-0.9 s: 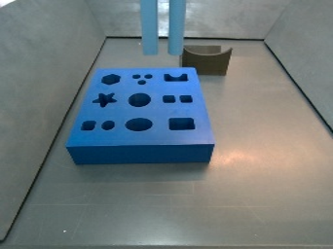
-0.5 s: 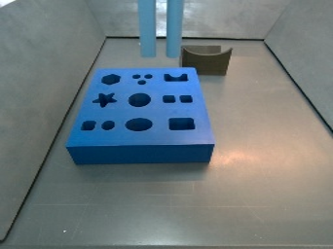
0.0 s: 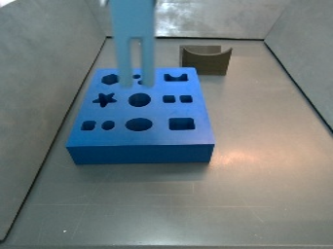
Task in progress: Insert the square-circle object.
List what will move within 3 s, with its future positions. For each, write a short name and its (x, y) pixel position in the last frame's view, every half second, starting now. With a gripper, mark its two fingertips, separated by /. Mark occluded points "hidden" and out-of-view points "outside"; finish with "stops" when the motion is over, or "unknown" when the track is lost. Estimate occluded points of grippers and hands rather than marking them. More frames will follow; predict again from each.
light blue two-pronged peg: (133, 32) (102, 58) (96, 68) (90, 78) (82, 88) (81, 99) (83, 111)
gripper: outside (116, 41)/(85, 42) (109, 48)/(78, 48) (107, 63)/(77, 62) (92, 71)/(63, 70) (95, 90)/(68, 89) (94, 93)/(69, 93)

